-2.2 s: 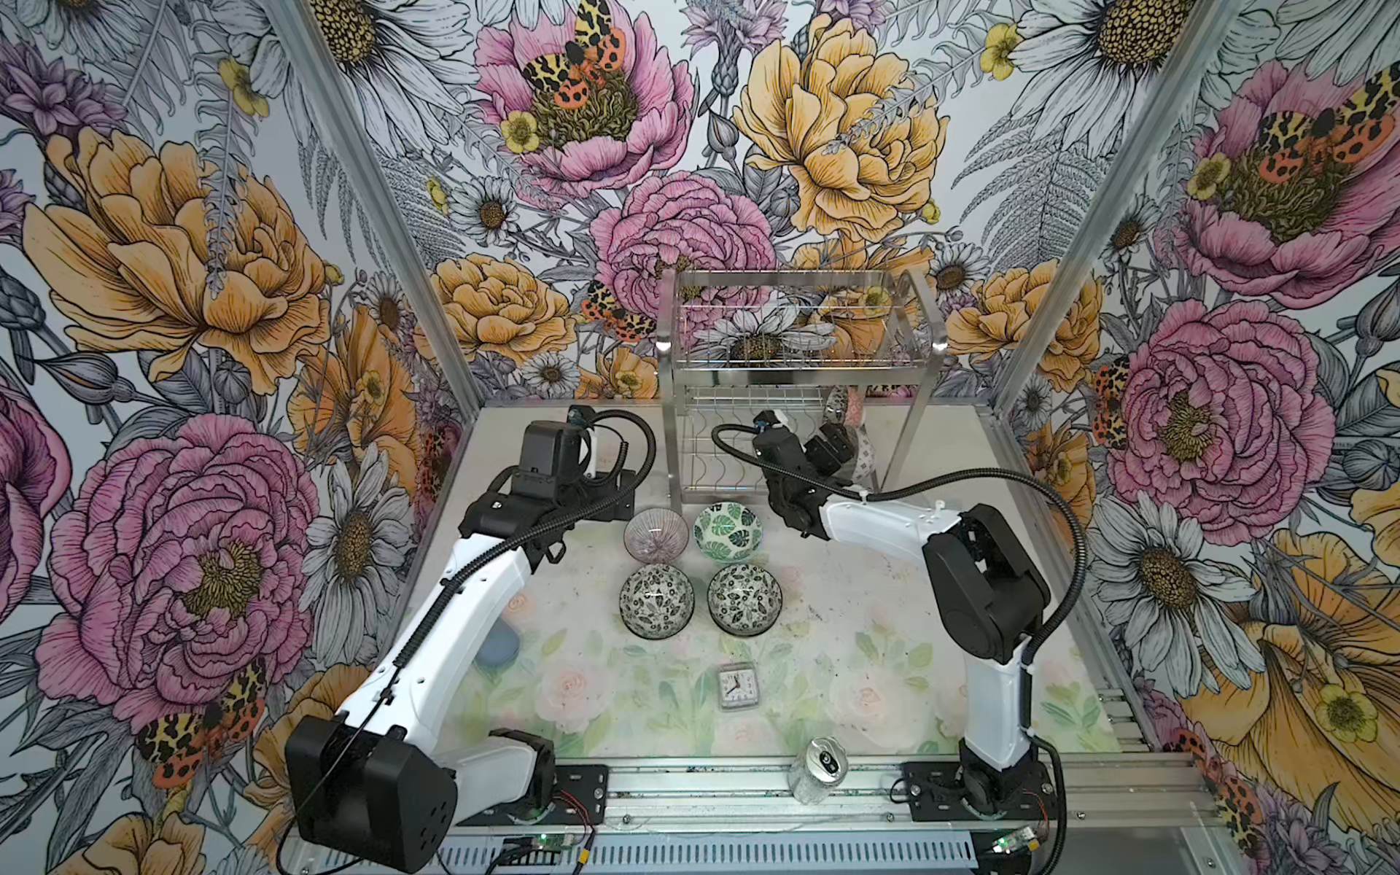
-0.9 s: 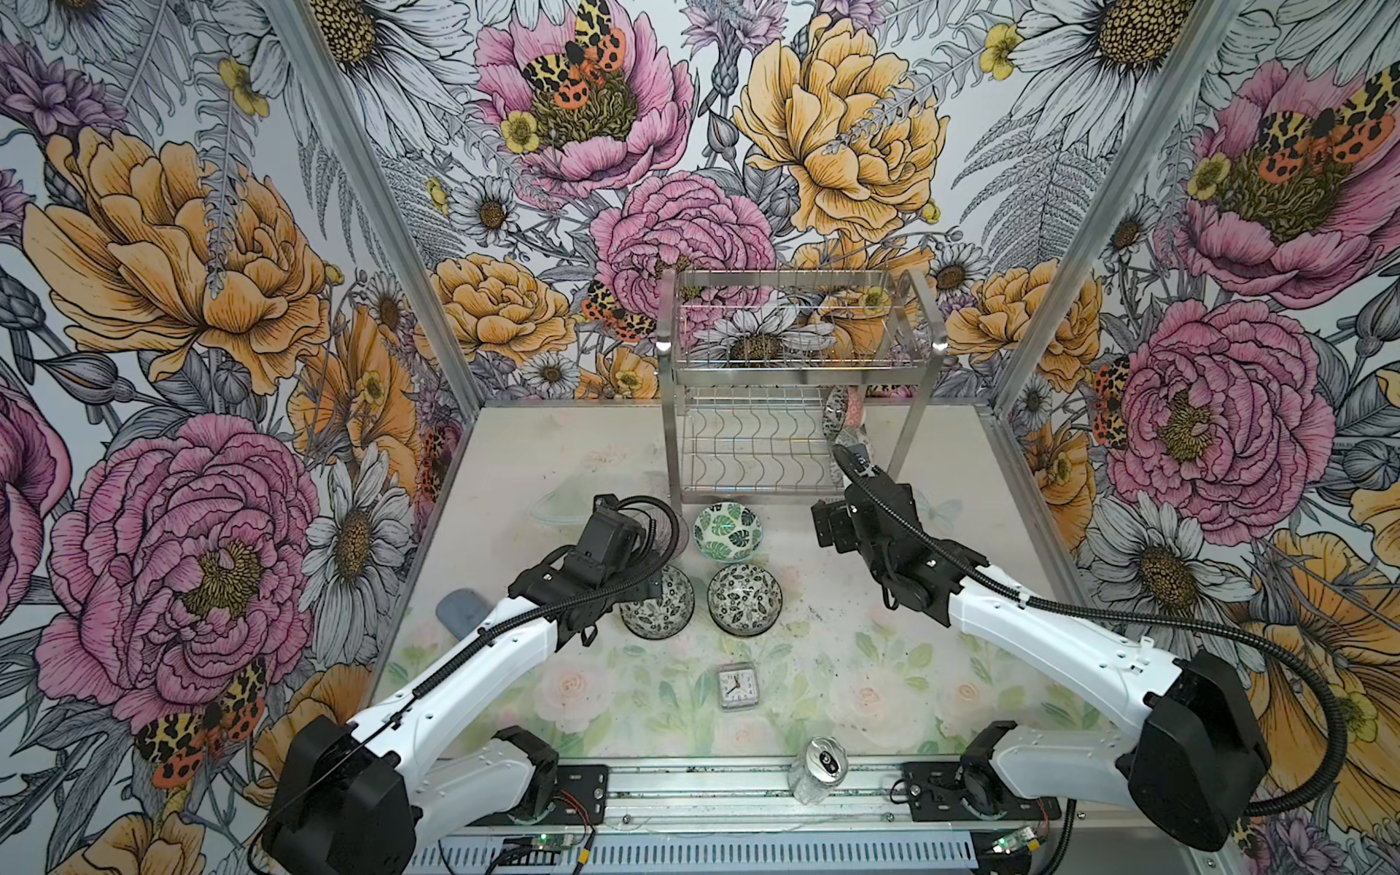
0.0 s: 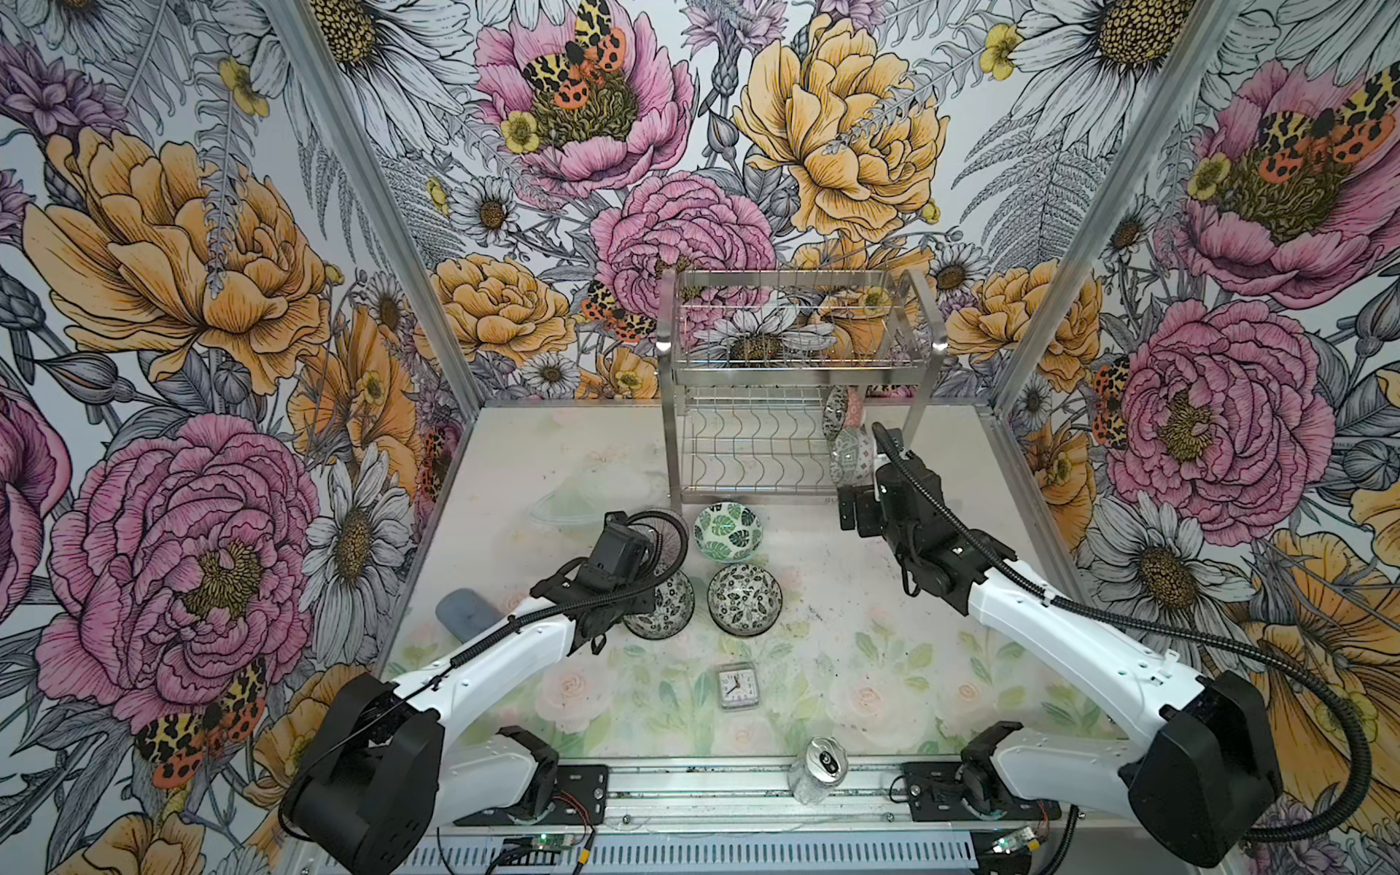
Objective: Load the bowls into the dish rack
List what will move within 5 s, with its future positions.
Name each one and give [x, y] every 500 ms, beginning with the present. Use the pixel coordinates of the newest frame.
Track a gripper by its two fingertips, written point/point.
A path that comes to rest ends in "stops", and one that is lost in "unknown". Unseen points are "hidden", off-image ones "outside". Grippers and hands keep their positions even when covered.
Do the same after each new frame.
black-and-white leaf-patterned bowl: [658, 602] [660, 602] [664, 596] [659, 595] [682, 560] [709, 519] [744, 489] [766, 481] [771, 483] [792, 474] [812, 466]
robot's left gripper: [622, 585]/[651, 583] [626, 587]/[639, 586] [629, 590]/[633, 590] [621, 590]/[625, 590] [618, 560]/[621, 560] [656, 506]/[659, 506] [718, 473]/[721, 473] [737, 468]/[740, 468] [745, 463]/[748, 464] [676, 455]/[734, 470] [599, 452]/[661, 464]
robot's right gripper: [847, 488]/[909, 480] [850, 486]/[911, 479] [850, 485]/[911, 478] [850, 485]/[911, 478] [844, 484]/[905, 476] [820, 473]/[877, 462] [791, 479]/[843, 477] [788, 472]/[819, 474] [796, 478]/[798, 478] [818, 462]/[822, 462] [841, 454]/[845, 453]

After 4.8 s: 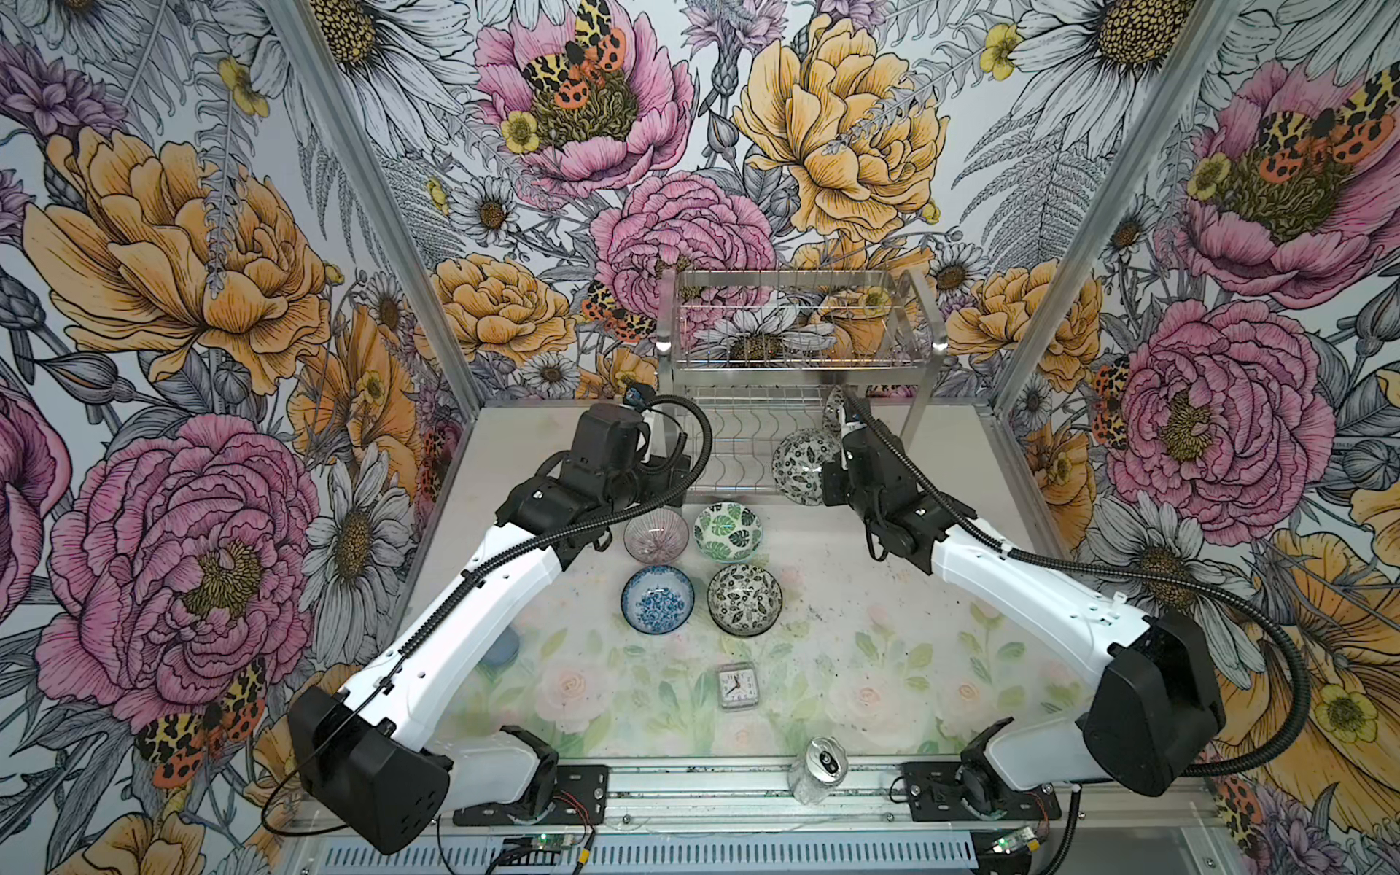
robot's left gripper: [626, 451]/[687, 464] [588, 452]/[650, 463] [580, 455]/[643, 467] stops
robot's right gripper: [837, 457]/[841, 456] [840, 451]/[844, 450] [820, 440]/[823, 438] [796, 405]/[798, 403] [803, 386]/[804, 385] [815, 381]/[817, 379] [818, 385]/[819, 383] [815, 388]/[818, 385] [810, 394]/[816, 388] [801, 405]/[824, 386] [773, 419]/[808, 387]

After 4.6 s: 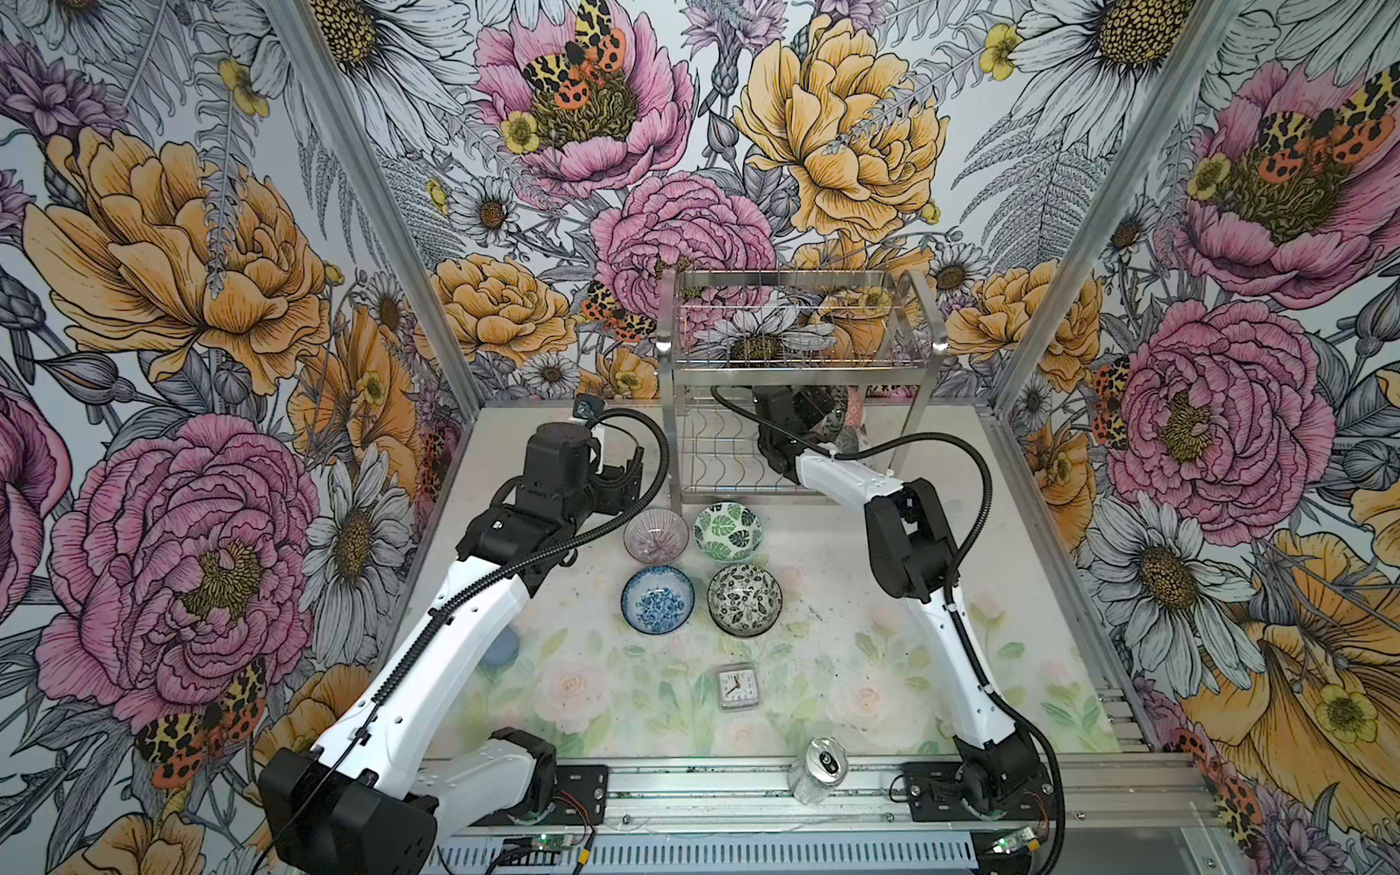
robot's left gripper: [570, 454]/[634, 465] [574, 456]/[636, 467] [589, 464]/[649, 473] [613, 474]/[673, 484] [645, 515]/[703, 527] [687, 541]/[736, 557] [694, 571]/[733, 583] [704, 581]/[727, 588] [713, 581]/[725, 584] stops
robot's right gripper: [798, 409]/[826, 384] [769, 429]/[805, 396] [779, 456]/[824, 425] [813, 452]/[871, 432] [832, 459]/[893, 443] stops

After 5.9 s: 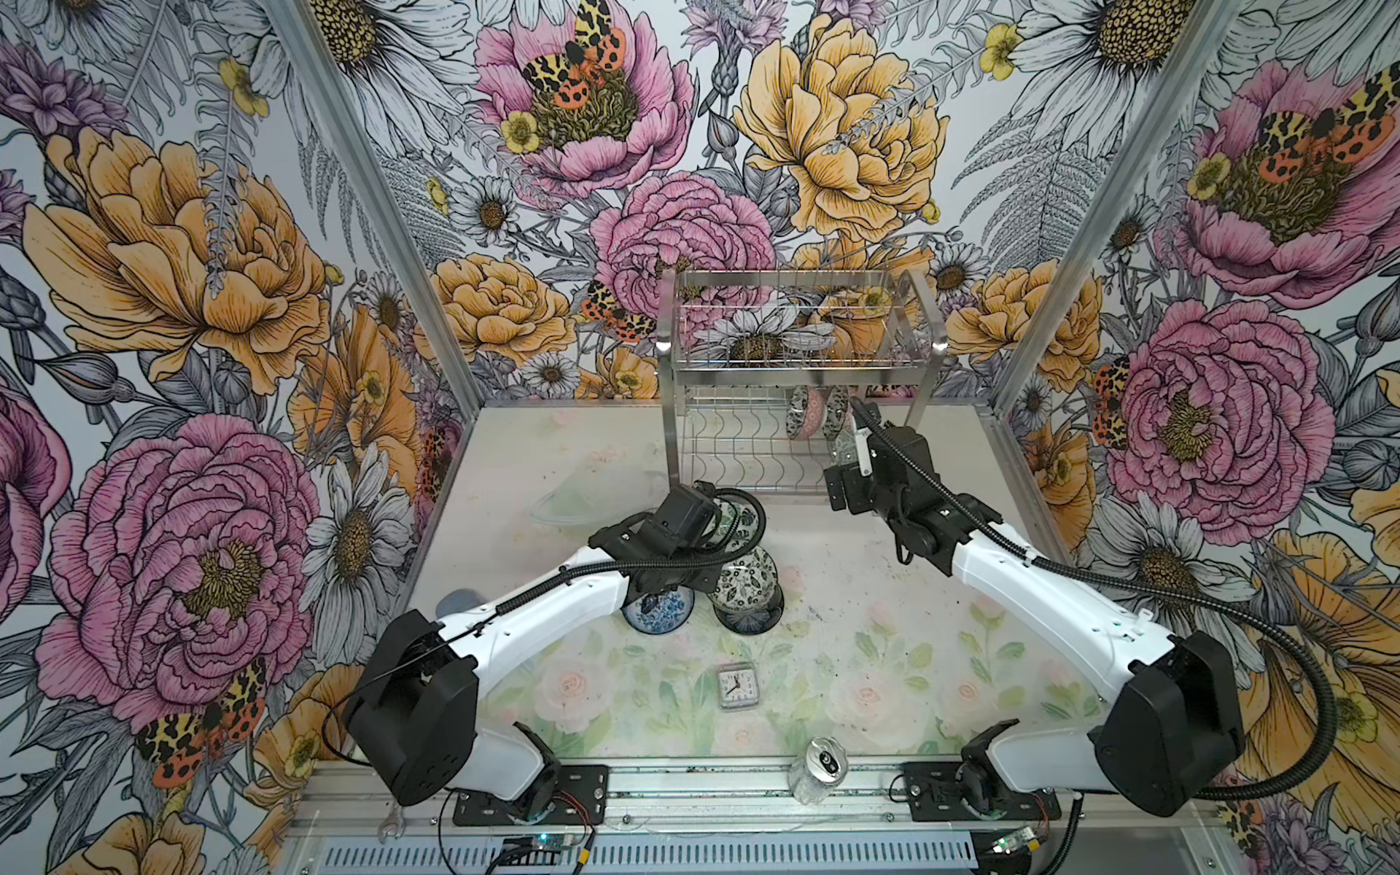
black-and-white leaf-patterned bowl: [742, 577] [738, 556] [748, 522] [763, 493] [769, 486] [773, 481] [777, 479] [784, 478] [797, 468] hidden hidden
robot's left gripper: [708, 562]/[711, 563] [703, 543]/[706, 544] [707, 511]/[711, 511] [731, 479]/[734, 479] [740, 467]/[743, 467] [745, 467]/[749, 468] [750, 460]/[753, 461] [731, 458]/[768, 468] [644, 441]/[704, 457] [591, 464]/[651, 476] [590, 469]/[650, 480]
robot's right gripper: [834, 471]/[892, 455] [832, 471]/[890, 455] [827, 472]/[885, 457] [819, 472]/[876, 458] [794, 471]/[844, 463] [788, 469]/[818, 467] [802, 471]/[803, 471] [804, 472]/[806, 472] [829, 457]/[831, 457] [838, 442]/[840, 441] [835, 437]/[837, 436]

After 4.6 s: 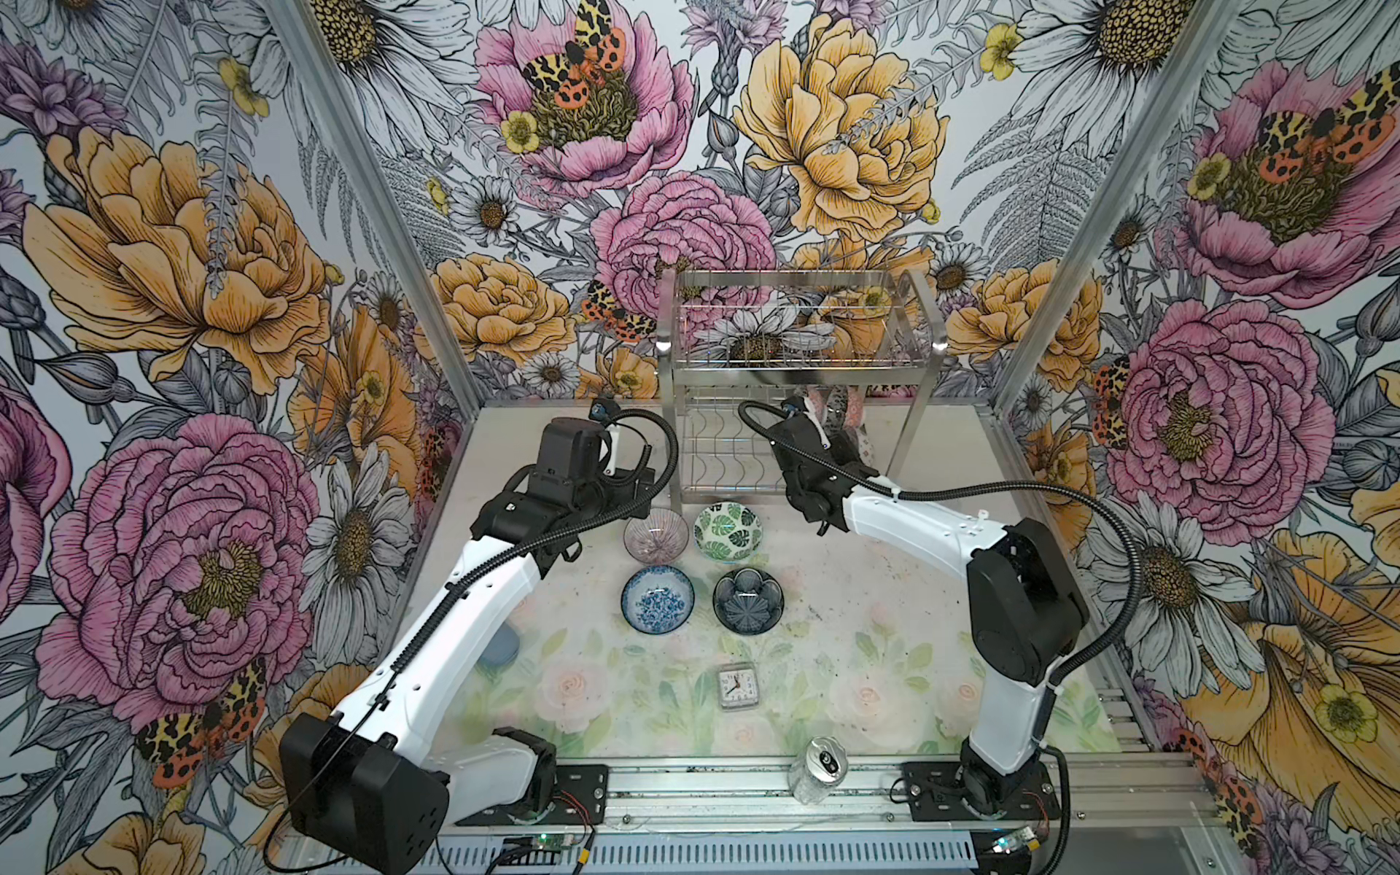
robot's right gripper: [839, 442]/[842, 441] [836, 437]/[838, 435] [841, 430]/[842, 429] [836, 429]/[838, 427] [834, 429]/[836, 428] [828, 432]/[831, 430] [822, 438]/[828, 433] [818, 442]/[829, 433] [800, 446]/[838, 421] [797, 456]/[848, 434] [806, 461]/[861, 442]

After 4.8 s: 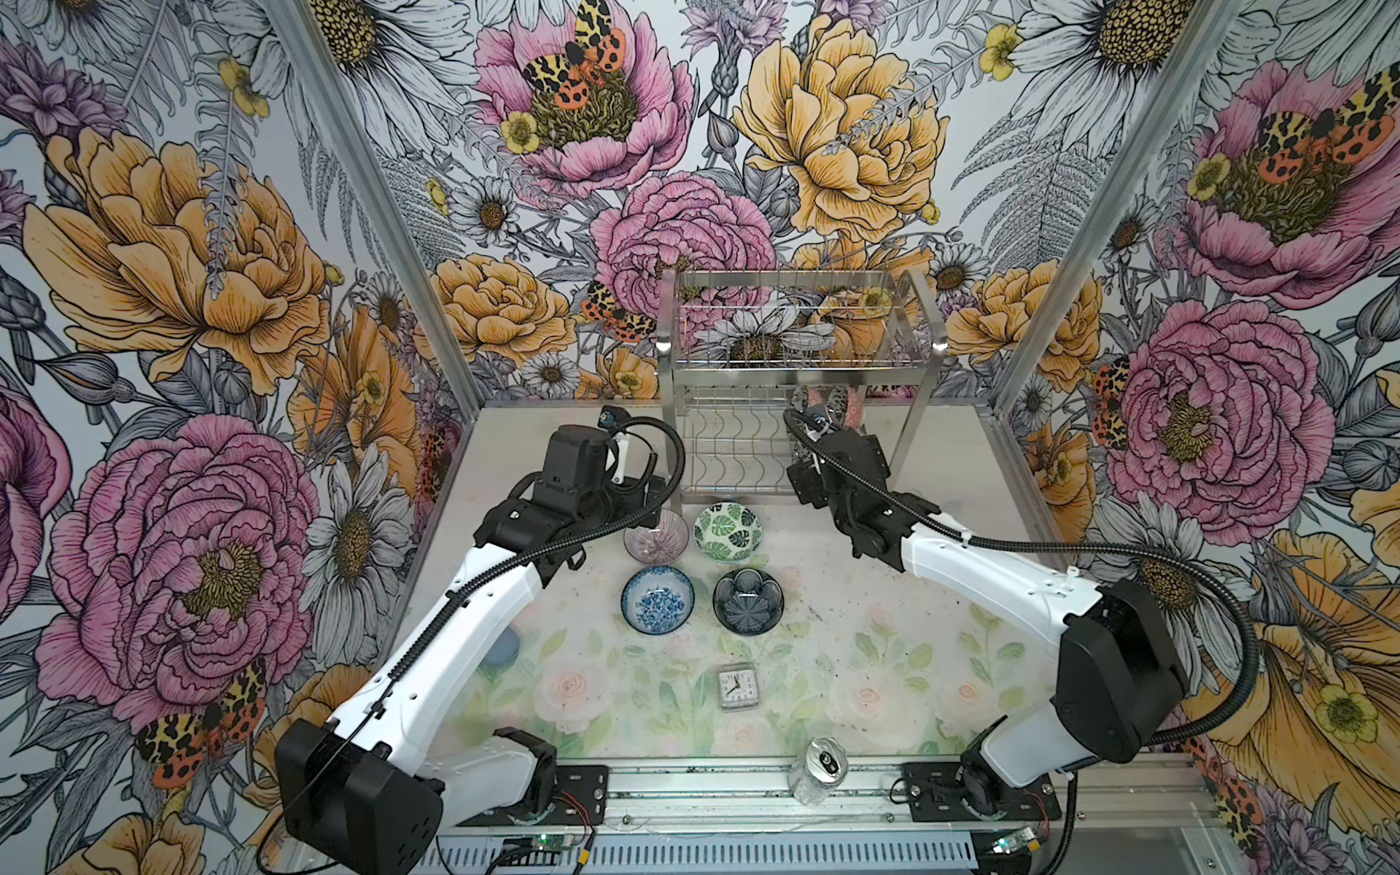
pink glass bowl: [656, 536] [656, 536] [656, 536] [656, 536] [656, 536] [656, 536] [656, 532] [648, 522] [639, 510] [646, 488] [693, 482]
robot's left gripper: [604, 475]/[663, 487] [600, 503]/[659, 506] [598, 517]/[653, 514] [589, 532]/[641, 521] [594, 541]/[642, 528] [614, 541]/[643, 531] [629, 541]/[638, 538] [627, 538]/[632, 536] [609, 517]/[614, 515] [608, 490]/[613, 489] [661, 475]/[666, 475]
robot's right gripper: [804, 461]/[857, 441] [809, 467]/[864, 449] [810, 467]/[865, 452] [812, 460]/[867, 448] [822, 446]/[883, 435] [824, 451]/[884, 439] [826, 452]/[887, 440] [827, 453]/[888, 441] [827, 453]/[888, 441] [826, 453]/[887, 441] [813, 454]/[874, 441]

